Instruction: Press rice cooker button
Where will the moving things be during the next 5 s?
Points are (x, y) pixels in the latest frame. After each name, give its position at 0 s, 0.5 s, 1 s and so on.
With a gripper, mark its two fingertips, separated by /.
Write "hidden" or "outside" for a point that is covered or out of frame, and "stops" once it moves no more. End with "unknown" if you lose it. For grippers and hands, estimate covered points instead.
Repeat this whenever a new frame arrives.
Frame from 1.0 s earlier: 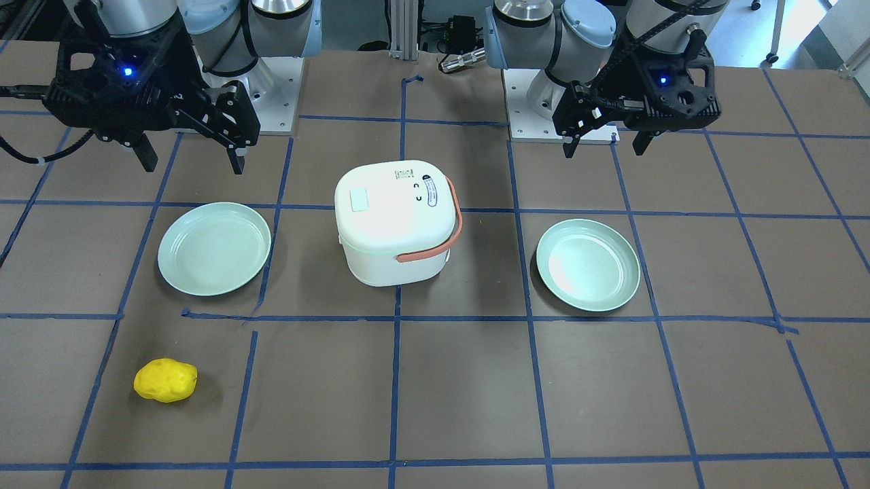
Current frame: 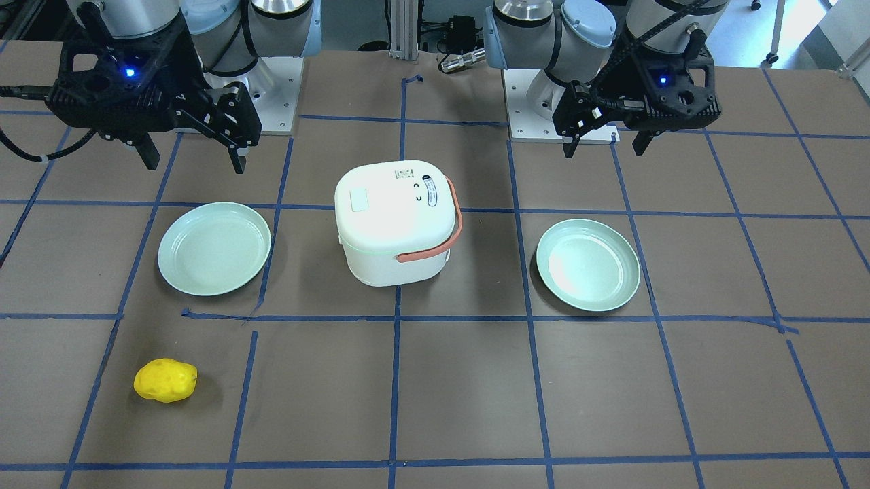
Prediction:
white rice cooker lid: (394, 205) (394, 205) (394, 205) (394, 205) (394, 205) (394, 205) (395, 204) (399, 198) (445, 161) stops
robot's right gripper: (238, 170)/(159, 165) (243, 173)/(202, 172) (283, 176)/(283, 176) (337, 189)/(337, 189) (349, 196)/(349, 196) (353, 202)/(353, 202) (353, 204)/(353, 204) (362, 190)/(330, 190) (315, 180)/(246, 179) (236, 180)/(157, 180) (221, 181)/(141, 180)

